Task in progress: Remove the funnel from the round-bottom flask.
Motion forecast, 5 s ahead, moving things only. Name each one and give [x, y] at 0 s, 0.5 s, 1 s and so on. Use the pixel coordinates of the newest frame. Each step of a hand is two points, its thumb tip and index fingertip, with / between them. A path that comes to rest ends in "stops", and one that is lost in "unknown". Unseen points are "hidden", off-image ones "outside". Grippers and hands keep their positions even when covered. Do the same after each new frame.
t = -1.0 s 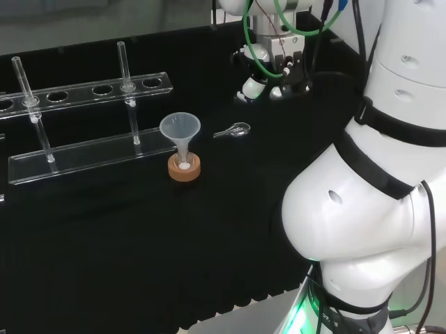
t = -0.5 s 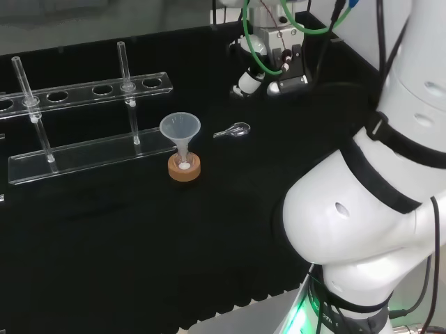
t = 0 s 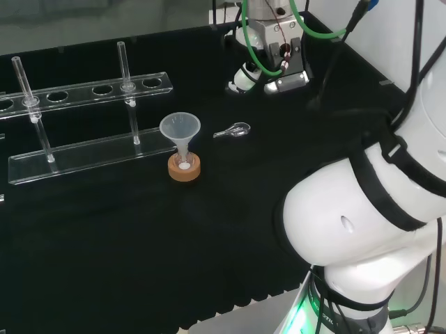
white five-fingered robot hand: [230, 90]/[266, 91] [226, 95]/[263, 95] [221, 95]/[257, 95] [216, 95]/[252, 95] [213, 97]/[249, 95] [200, 105]/[238, 100] [187, 118]/[224, 111] [174, 133]/[211, 123] [162, 143]/[198, 131] [154, 138]/[192, 126] [160, 148]/[195, 133]

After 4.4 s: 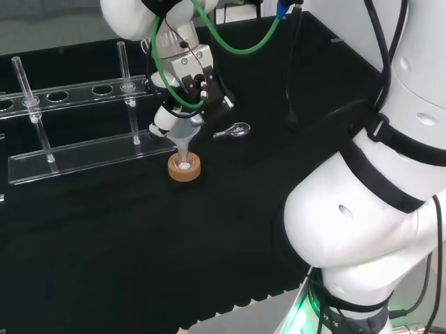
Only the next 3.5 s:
translucent plastic funnel: [180, 134] [180, 134] [179, 134] [179, 134] [179, 135] [179, 132] [181, 123] [182, 117]
white five-fingered robot hand: [153, 136]/[192, 125] [159, 146]/[195, 132] [165, 155]/[198, 139] [170, 160]/[199, 143] [172, 156]/[198, 140] [174, 151]/[197, 136] [176, 143]/[198, 127] [178, 136]/[199, 120]

